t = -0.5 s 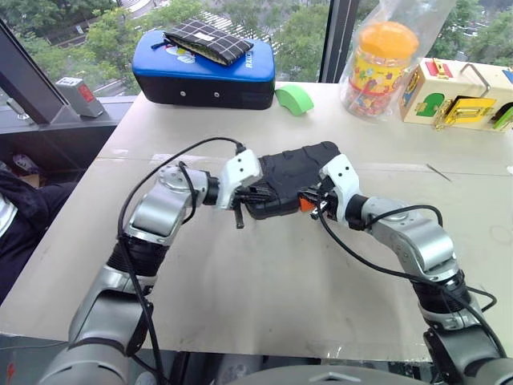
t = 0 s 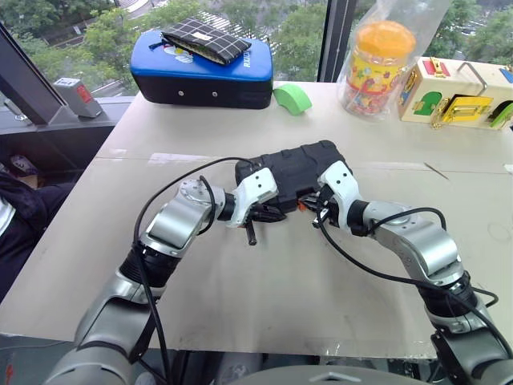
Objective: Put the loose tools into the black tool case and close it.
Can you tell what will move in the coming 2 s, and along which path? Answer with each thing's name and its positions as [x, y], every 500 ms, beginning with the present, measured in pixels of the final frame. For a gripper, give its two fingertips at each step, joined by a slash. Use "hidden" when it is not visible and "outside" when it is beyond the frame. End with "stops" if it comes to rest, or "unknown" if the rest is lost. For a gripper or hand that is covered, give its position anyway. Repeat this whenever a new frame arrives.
left gripper: [286, 218]/[285, 215] [278, 184]/[277, 180] [273, 187]/[271, 184] stops
right gripper: [298, 201]/[301, 198] [298, 195]/[301, 192] [311, 219]/[313, 215] [305, 213]/[307, 209] [304, 210]/[306, 207]

